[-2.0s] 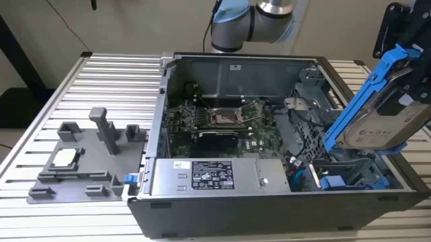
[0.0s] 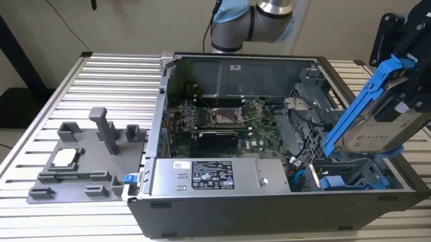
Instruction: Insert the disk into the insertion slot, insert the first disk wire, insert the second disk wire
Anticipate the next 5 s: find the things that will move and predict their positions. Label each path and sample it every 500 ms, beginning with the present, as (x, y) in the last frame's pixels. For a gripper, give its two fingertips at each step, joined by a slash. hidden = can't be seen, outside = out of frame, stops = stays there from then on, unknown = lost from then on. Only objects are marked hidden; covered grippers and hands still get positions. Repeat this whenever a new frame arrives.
hard disk in blue caddy: (387, 114) (385, 119) (384, 125) (381, 129) (378, 133) (375, 137) (373, 139) (371, 141) (369, 143) (367, 145) (365, 149)
gripper: (371, 107)/(382, 120) (370, 112)/(381, 125) (369, 117)/(380, 130) (366, 121)/(377, 134) (365, 125)/(375, 138) (362, 129)/(371, 142) (360, 131)/(370, 144) (358, 132)/(368, 145) (357, 134)/(366, 146) (355, 137)/(363, 149) (352, 140)/(360, 153)

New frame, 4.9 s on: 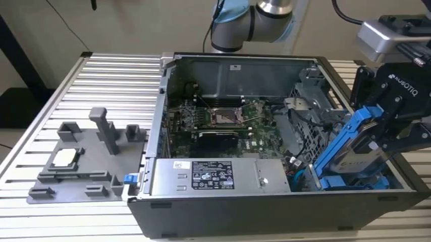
hard disk in blue caddy: (365, 148) (363, 151) (361, 155) (359, 158) (357, 161) (355, 163) (353, 166) (346, 175) (340, 183) stops
gripper: (352, 140)/(361, 152) (350, 143)/(358, 155) (347, 147)/(355, 159) (345, 150)/(352, 162) (342, 154)/(349, 166) (339, 157)/(347, 169) (337, 160)/(344, 171) (337, 160)/(344, 171) (335, 156)/(346, 175) (335, 154)/(348, 176) (339, 149)/(353, 172)

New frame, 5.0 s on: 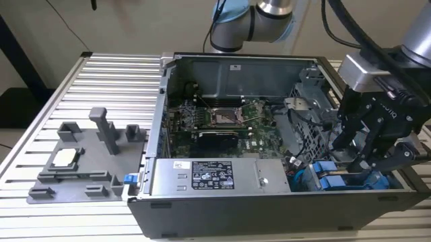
gripper: (339, 149)/(353, 172) (345, 142)/(360, 165) (346, 140)/(362, 163) (348, 140)/(364, 163) (354, 140)/(370, 163) (360, 140)/(377, 163) (366, 139)/(384, 161) (371, 138)/(389, 160) (374, 136)/(392, 157) (377, 133)/(396, 154) (376, 132)/(395, 152)

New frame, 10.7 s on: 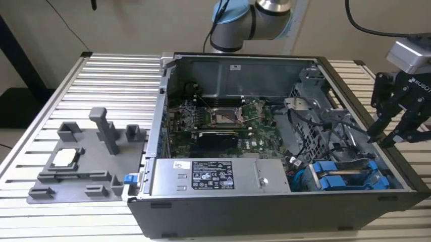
black disk wire with connector: (356, 129) (356, 129) (356, 129) (356, 129) (354, 130) (349, 132) (348, 136) (347, 138) stops
gripper: (372, 133)/(387, 148) (377, 138)/(381, 143) (377, 138)/(381, 142) (377, 138)/(381, 142) (373, 138)/(377, 143) (364, 139)/(368, 144) (361, 143)/(364, 148) (363, 150)/(367, 154) (364, 150)/(368, 155) (363, 152)/(367, 157) (361, 154)/(365, 159)

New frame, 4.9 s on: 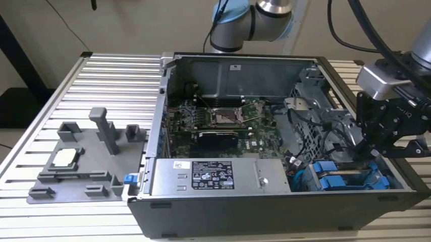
gripper: (361, 154)/(365, 159) (360, 155)/(364, 160) (360, 156)/(363, 161) (359, 157)/(362, 162) (359, 158)/(362, 163) (359, 159)/(362, 163) (359, 159)/(362, 164) (358, 161)/(361, 165) (357, 161)/(361, 165) (355, 158)/(363, 169) (360, 153)/(368, 164)

